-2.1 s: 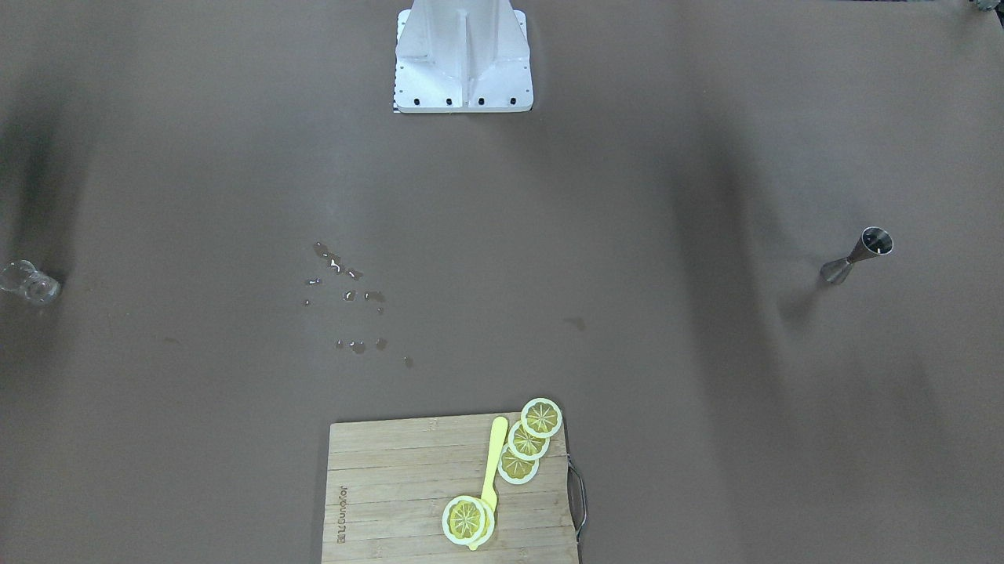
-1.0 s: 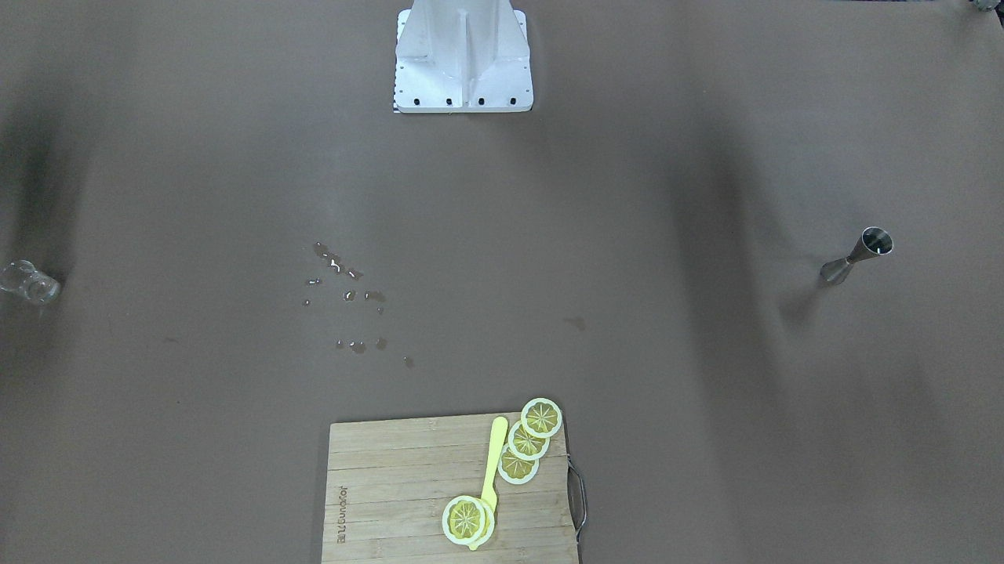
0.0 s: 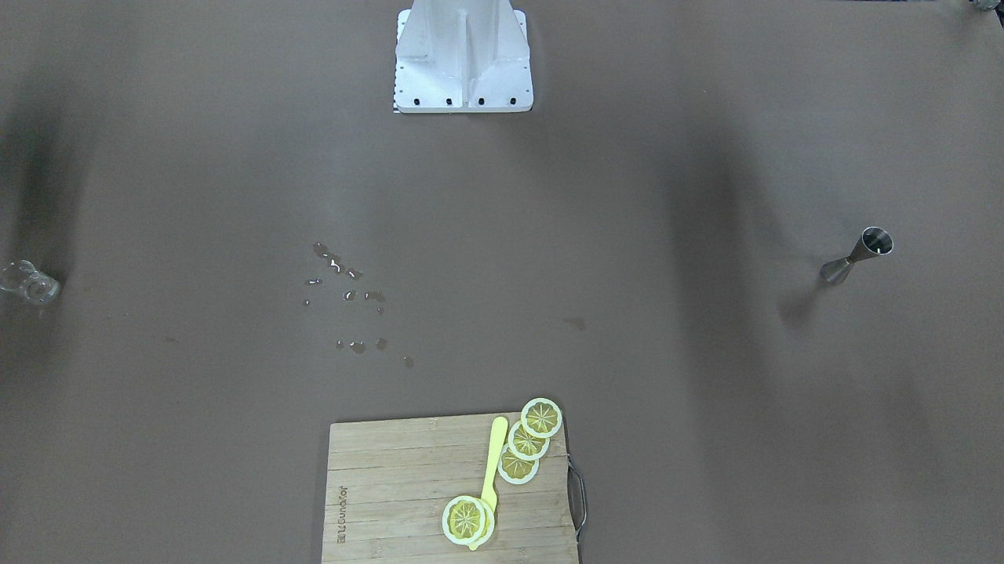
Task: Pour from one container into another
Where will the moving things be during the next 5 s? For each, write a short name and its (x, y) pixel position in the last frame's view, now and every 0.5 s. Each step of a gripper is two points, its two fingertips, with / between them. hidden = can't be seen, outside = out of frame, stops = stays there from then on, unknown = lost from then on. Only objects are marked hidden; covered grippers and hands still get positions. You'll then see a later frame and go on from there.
robot's left gripper: outside outside outside outside outside outside/(991, 246) (970, 256)/(907, 263) (942, 238)/(883, 246) (945, 223)/(886, 229) (924, 212)/(868, 217) (896, 202)/(844, 204)
robot's right gripper: outside outside outside outside outside outside outside outside outside (9, 239)/outside (13, 240)/outside

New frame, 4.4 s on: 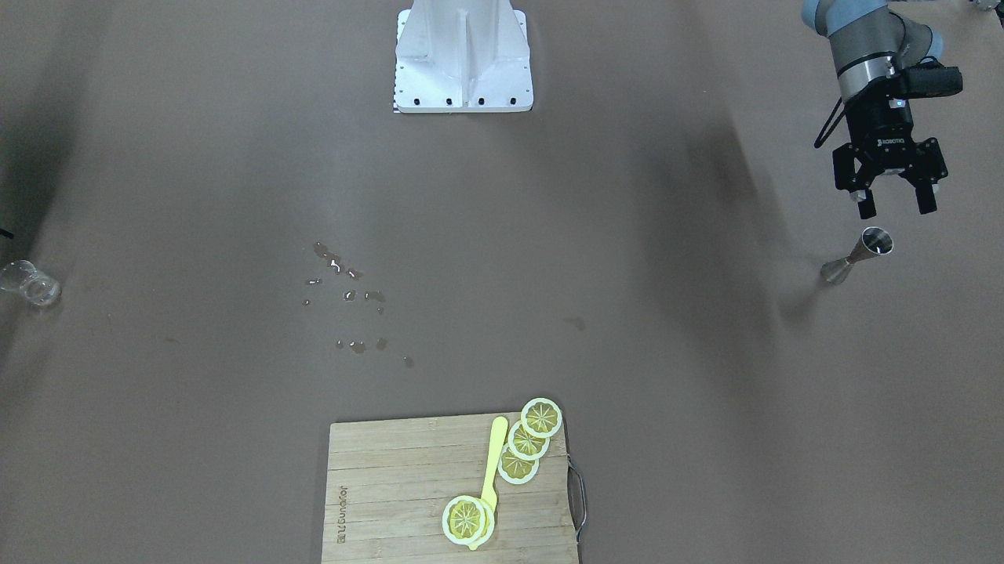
robot's left gripper: (929, 214)/(872, 219) (897, 203)/(844, 205) (912, 203)/(860, 208) (926, 213)/(874, 220) (920, 232)/(869, 242) (908, 249)/(858, 260) (904, 257)/(855, 268) (896, 263)/(848, 275) stops
robot's right gripper: (9, 238)/outside (12, 239)/outside (29, 246)/outside (38, 257)/outside (40, 267)/outside (53, 268)/(10, 313) (57, 271)/(15, 316) (60, 271)/(18, 317) (58, 266)/(17, 311) (55, 262)/(13, 307) (53, 267)/(8, 311)

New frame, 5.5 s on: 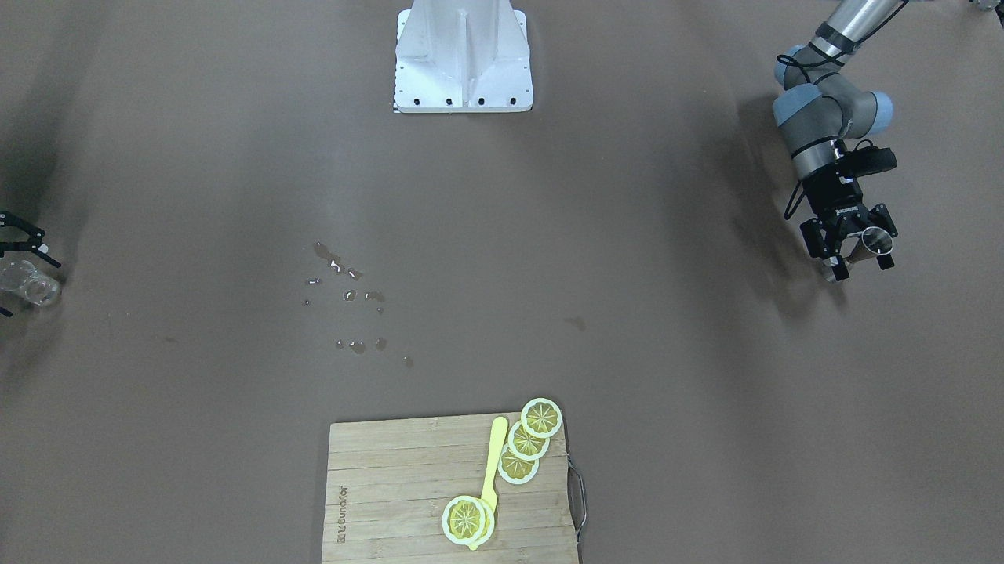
steel jigger: (857, 257) (857, 257) (857, 257) (853, 255) (845, 250) (837, 246) (792, 247) (747, 247) (705, 248) (650, 249) (573, 252)
clear glass measuring cup: (30, 282) (30, 282) (30, 282) (31, 282) (34, 283) (36, 284) (50, 287) (64, 290) (76, 290) (104, 288) (157, 286)
robot's left gripper: (889, 268)/(843, 279) (877, 276)/(847, 284) (864, 282)/(854, 284) (863, 280)/(853, 283) (855, 277)/(845, 279) (843, 274)/(832, 275) (807, 274)/(796, 275) (744, 275)/(733, 274) (695, 278)/(682, 275) (626, 279)/(613, 275) (541, 278)/(530, 271)
robot's right gripper: (55, 269)/(11, 313) (57, 269)/(13, 313) (58, 271)/(19, 311) (58, 278)/(29, 307) (58, 283)/(35, 306) (63, 281)/(40, 306) (72, 282)/(49, 308) (98, 291)/(75, 319) (110, 288)/(85, 317) (148, 283)/(122, 312) (194, 284)/(170, 313)

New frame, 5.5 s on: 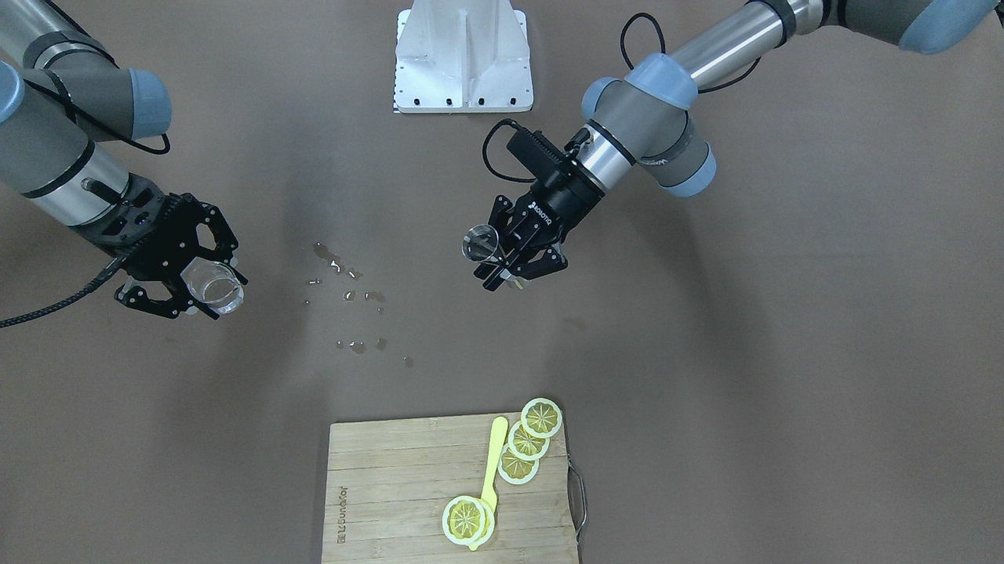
steel jigger: (491, 255) (458, 266) (426, 277) (405, 279) (396, 273) (388, 269) (387, 268) stops
clear glass measuring cup: (213, 285) (233, 281) (254, 276) (273, 270) (292, 261) (309, 254) (318, 249) (328, 244) (333, 242) stops
robot's left gripper: (482, 291)/(475, 282) (443, 302)/(439, 291) (410, 312)/(408, 300) (391, 308)/(389, 296) (375, 296)/(373, 285) (373, 296)/(371, 285) (372, 296)/(369, 284) stops
robot's right gripper: (244, 284)/(219, 313) (264, 284)/(239, 313) (276, 279)/(251, 307) (294, 266)/(269, 293) (310, 253)/(285, 280) (327, 244)/(304, 272) (336, 235)/(315, 263) (337, 233)/(316, 261) (340, 232)/(318, 260) (339, 224)/(317, 252) (334, 223)/(312, 251)

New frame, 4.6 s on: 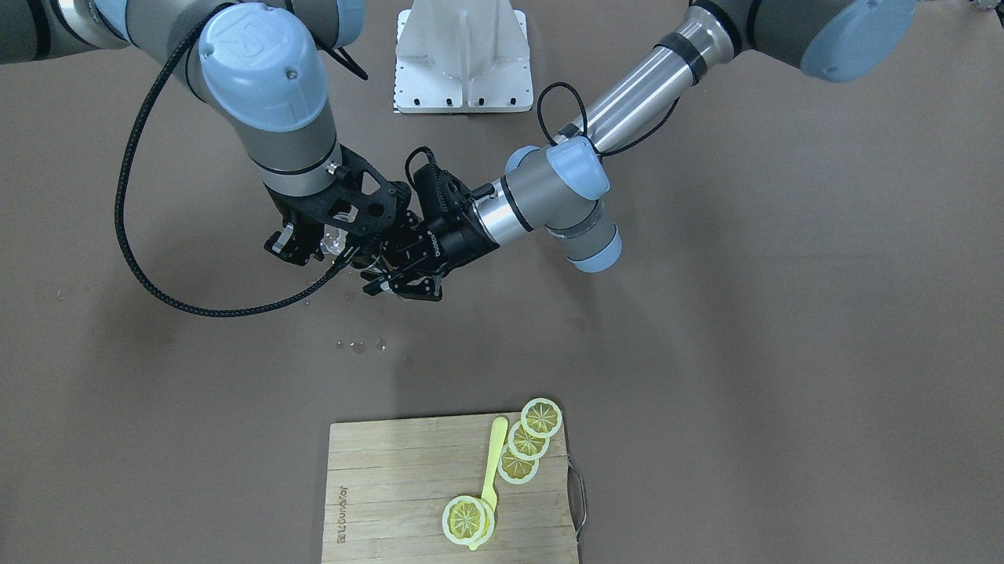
robot's right gripper: (339, 223)/(317, 251) (333, 224)/(311, 252) (330, 230)/(308, 258) (330, 230)/(308, 258) (329, 225)/(308, 254) (326, 222)/(305, 251) (328, 220)/(308, 250) (327, 216)/(307, 245) stops

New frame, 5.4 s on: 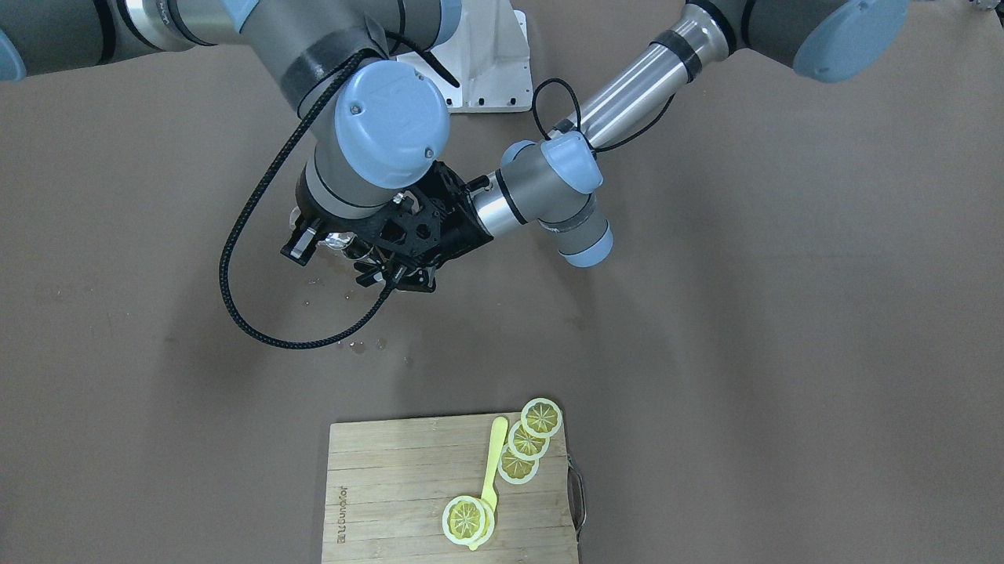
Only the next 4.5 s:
steel jigger: (376, 255) (376, 255) (376, 255) (375, 254) (374, 253) (394, 251) (429, 248) (464, 245) (520, 236) (580, 225)
clear glass measuring cup: (344, 240) (341, 234) (320, 220) (282, 221) (241, 228) (196, 235) (149, 243) (102, 251) (79, 267) (62, 284)
robot's left gripper: (359, 283)/(357, 272) (358, 282)/(356, 270) (358, 282)/(356, 270) (358, 281)/(356, 270) (356, 279)/(354, 268) (368, 278)/(365, 266) (415, 279)/(412, 268) (469, 271)/(464, 260) (530, 266)/(522, 256) (596, 252)/(585, 243)
robot's right gripper: (322, 210)/(302, 241) (323, 205)/(303, 235) (310, 200)/(290, 231) (285, 209)/(264, 240) (243, 221)/(221, 252) (196, 224)/(174, 255) (147, 233)/(125, 263) (121, 258)/(97, 286) (103, 283)/(79, 309) (84, 290)/(56, 313)

